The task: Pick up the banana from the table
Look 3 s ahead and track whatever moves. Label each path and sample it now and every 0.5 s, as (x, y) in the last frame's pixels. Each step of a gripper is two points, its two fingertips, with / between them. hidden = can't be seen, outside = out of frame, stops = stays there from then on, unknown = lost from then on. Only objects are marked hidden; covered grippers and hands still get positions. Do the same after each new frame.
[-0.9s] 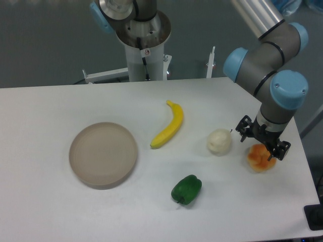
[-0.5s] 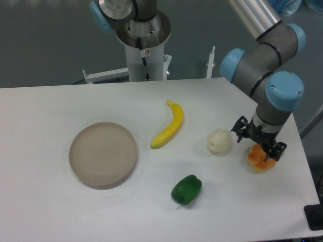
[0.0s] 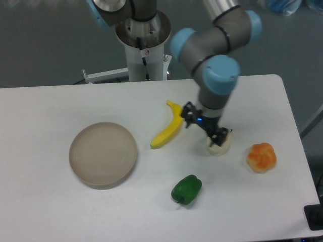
yellow banana: (171, 126) (171, 126) (171, 126) (170, 126) (170, 129) (190, 131) (231, 133)
gripper: (217, 144)/(195, 127) (176, 139)/(153, 127) (173, 135)/(151, 124) (168, 138)/(158, 131) (166, 136)/(166, 136) (191, 137)/(190, 137) (233, 144)/(233, 144)

